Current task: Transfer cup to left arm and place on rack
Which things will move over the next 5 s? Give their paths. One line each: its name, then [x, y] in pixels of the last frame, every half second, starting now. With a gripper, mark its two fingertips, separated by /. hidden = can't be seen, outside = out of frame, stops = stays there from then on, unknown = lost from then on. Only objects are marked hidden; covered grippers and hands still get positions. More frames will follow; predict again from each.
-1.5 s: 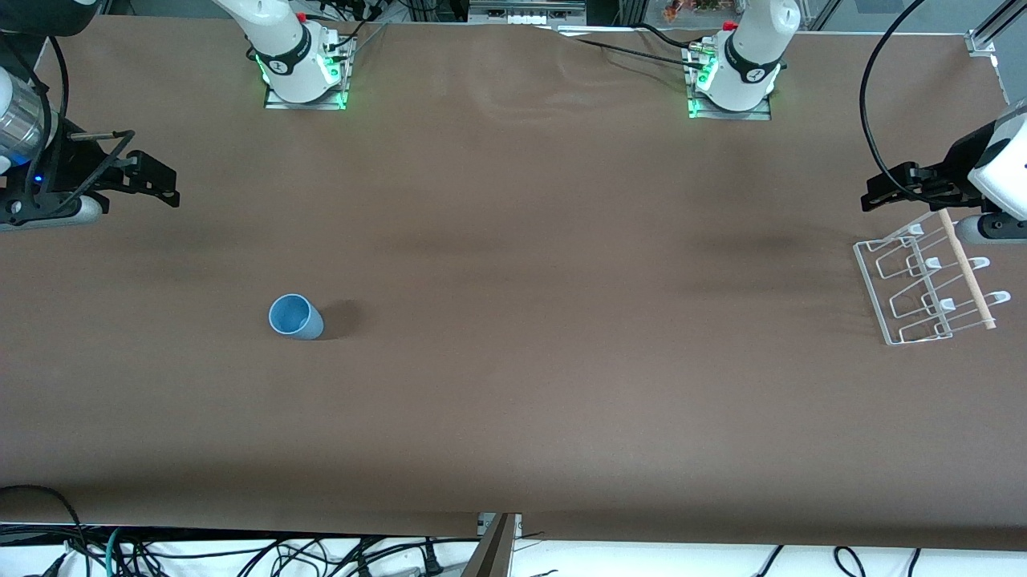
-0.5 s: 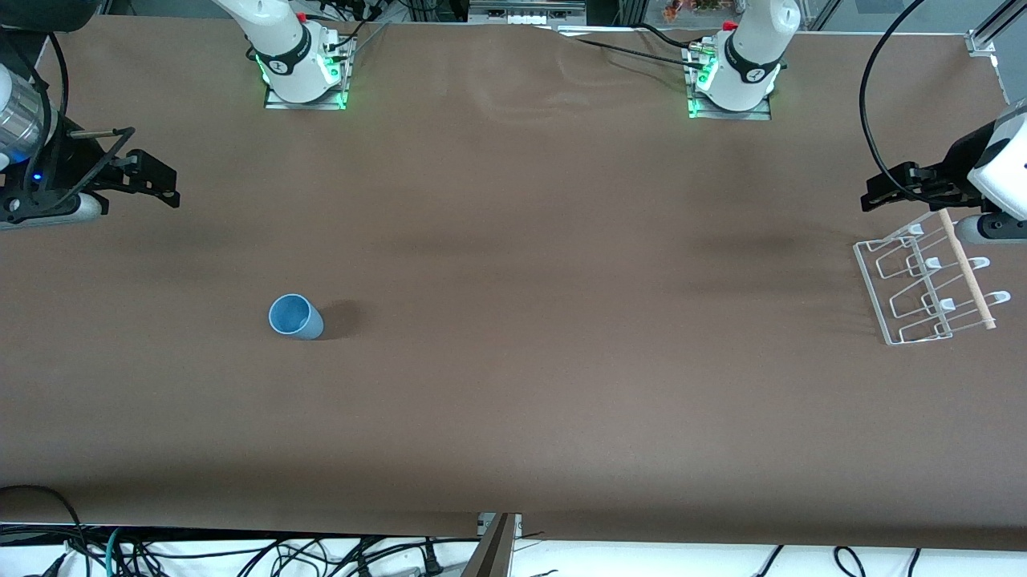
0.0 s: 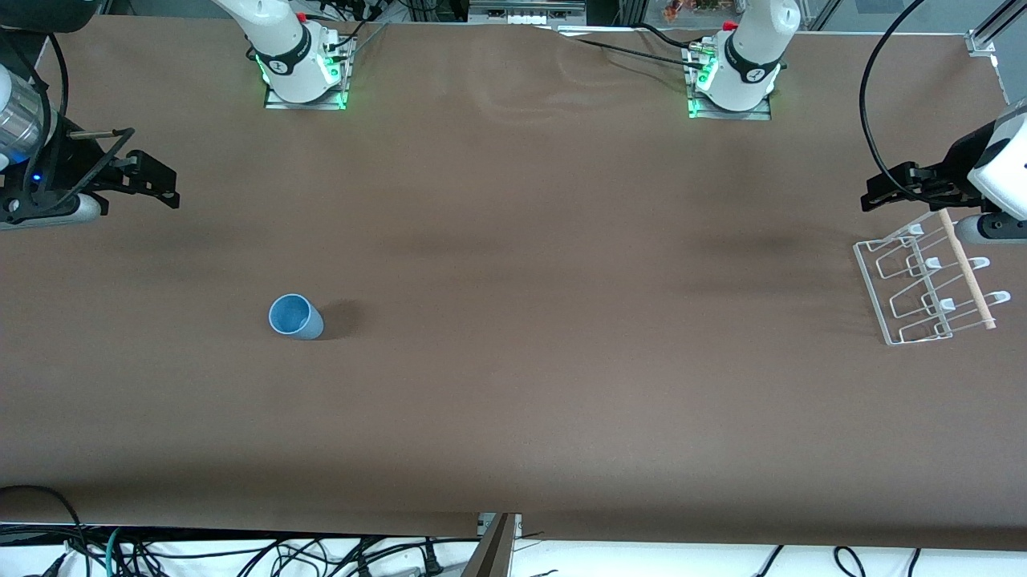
blue plastic cup: [295, 316] [295, 316] [295, 316] [295, 316] [295, 316] [295, 316] [295, 316] [309, 308] [356, 279] [405, 251] [473, 231]
robot's left gripper: [864, 204]/[927, 204] [864, 204]/[927, 204] [864, 204]/[926, 204] [867, 207]/[929, 206] [873, 208]/[936, 207] [871, 210]/[934, 209] [859, 205]/[920, 217] [855, 200]/[913, 223] [852, 199]/[905, 232] [832, 196]/[872, 240] [756, 196]/[784, 253]
robot's right gripper: [110, 207]/[175, 202] [121, 227]/[184, 222] [128, 237]/[190, 231] [130, 237]/[192, 231] [182, 287]/[236, 281] [224, 304]/[271, 299] [241, 314]/[285, 309] [279, 312]/[292, 311] [294, 304]/[296, 304] [393, 241]/[396, 241] [536, 193]/[538, 193]

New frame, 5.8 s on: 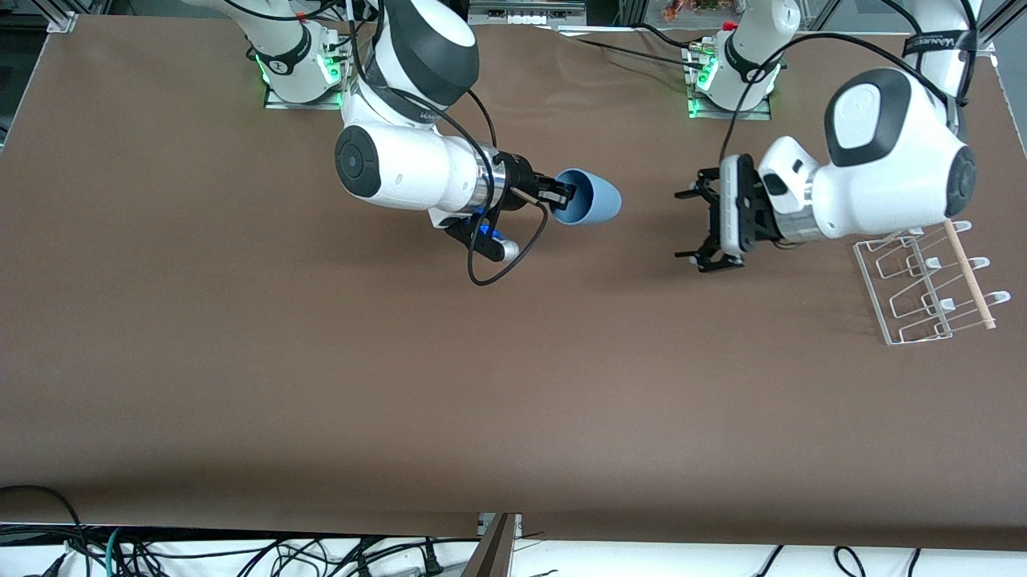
blue plastic cup: [587, 197] [587, 200] [586, 203] [581, 205] [574, 203] [570, 198] [614, 209] [716, 225] [812, 236] hidden [1005, 210]
robot's left gripper: [677, 199]/[677, 254] [631, 169]/[629, 225] [588, 176]/[593, 230] [581, 185]/[588, 236] [570, 194]/[578, 233] [567, 190]/[574, 229] [613, 196]/[617, 236] [710, 207]/[715, 247] [821, 216]/[829, 255] [939, 201]/[956, 240] [1000, 189]/[1013, 226]
robot's right gripper: [569, 190]/[571, 191] [570, 194]/[572, 195] [569, 195]/[572, 196] [567, 197]/[570, 198] [562, 194]/[571, 199] [548, 196]/[571, 211] [435, 202]/[466, 222] [261, 219]/[294, 231] [157, 240]/[199, 245] [139, 256]/[188, 258] [119, 242]/[175, 242]

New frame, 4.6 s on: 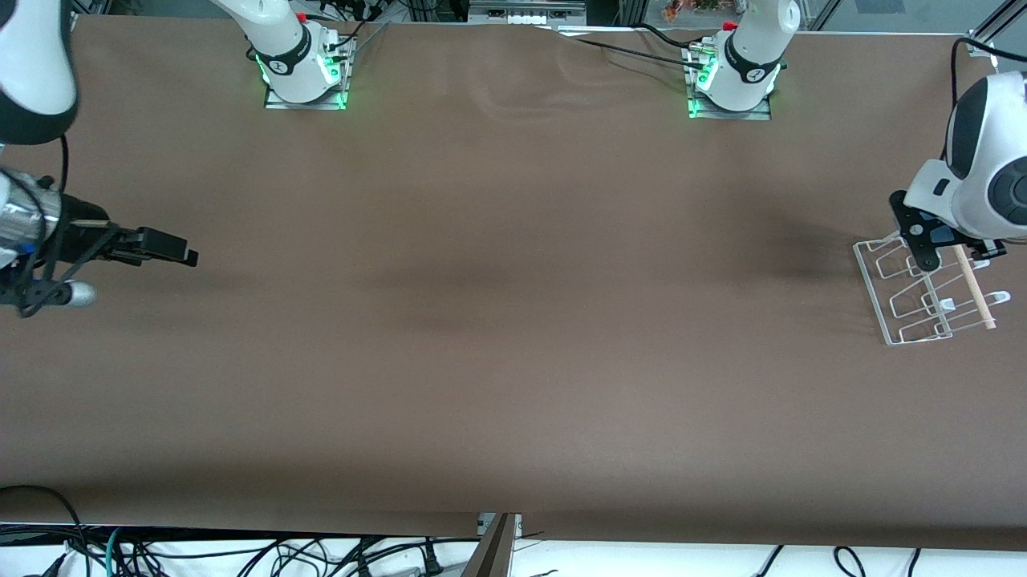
blue plastic cup: hidden [1005, 210] [989, 218] [972, 222] [951, 229] [919, 241] [892, 251] stops
robot's left gripper: [953, 198]/[971, 236] [1006, 190]/[1017, 228] [997, 202]/[1000, 239] [983, 207]/[985, 244] [971, 212]/[974, 247] [952, 222]/[953, 258] [951, 212]/[965, 256] [937, 212]/[983, 250] [899, 212]/[958, 243] [861, 211]/[926, 229] [878, 218]/[946, 231]
robot's right gripper: [144, 258]/[195, 258] [117, 236]/[174, 236] [144, 214]/[203, 209] [135, 212]/[196, 208] [128, 210]/[190, 205] [127, 210]/[190, 204] [130, 211]/[193, 205] [130, 205]/[192, 199] [129, 196]/[192, 191] stops

